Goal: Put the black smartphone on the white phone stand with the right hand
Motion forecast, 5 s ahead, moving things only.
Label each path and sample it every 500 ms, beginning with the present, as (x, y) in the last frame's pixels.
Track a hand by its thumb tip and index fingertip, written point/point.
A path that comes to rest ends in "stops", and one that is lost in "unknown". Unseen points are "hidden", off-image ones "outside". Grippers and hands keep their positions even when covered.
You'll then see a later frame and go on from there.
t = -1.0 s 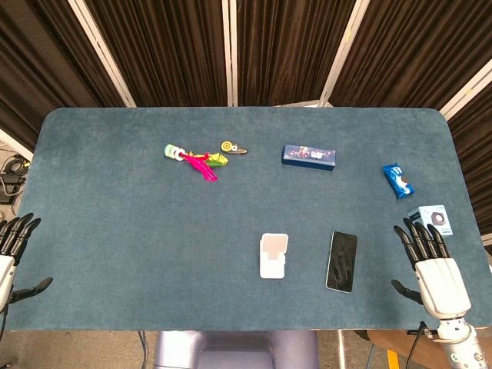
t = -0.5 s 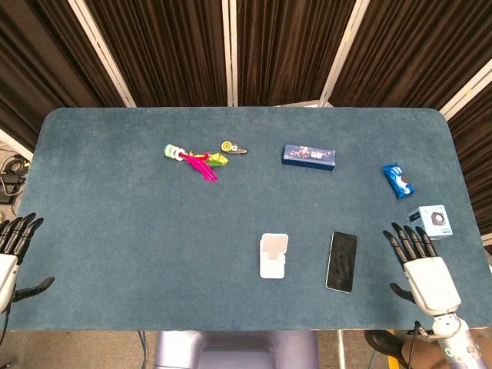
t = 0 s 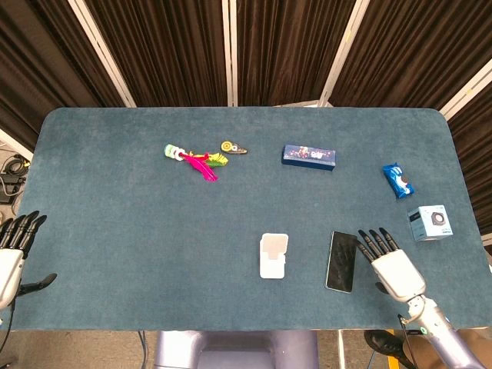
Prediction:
black smartphone: (341, 262) (341, 262) (341, 262) (340, 261) (333, 258) (332, 257) (332, 256) (332, 256) (333, 257) (338, 261) (344, 251)
right robot hand: (376, 284)/(354, 240) (368, 284)/(345, 244) (359, 280)/(336, 245) (347, 277)/(323, 243) (337, 278)/(309, 239) (338, 275)/(307, 239) (338, 275)/(304, 251) (339, 269)/(307, 251) (341, 267)/(308, 255) (344, 270)/(313, 258) (350, 265)/(323, 251)

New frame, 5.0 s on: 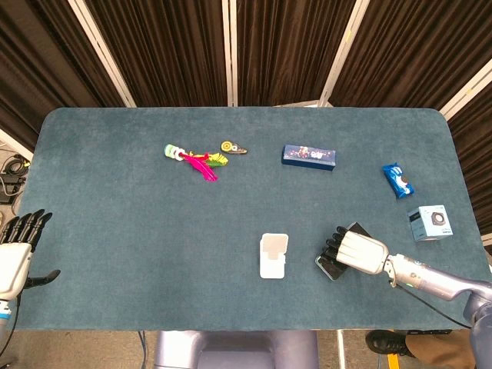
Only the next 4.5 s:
black smartphone: (344, 251) (344, 234) (313, 234) (290, 232) (284, 238) (280, 239) stops
right robot hand: (350, 265)/(323, 251) (359, 244)/(326, 231) (330, 236)/(301, 228) (306, 230)/(273, 228) (301, 234)/(268, 236) (297, 234)/(262, 237) (295, 234)/(260, 238) (295, 236)/(253, 239) (296, 237)/(251, 240) (313, 232)/(274, 223)

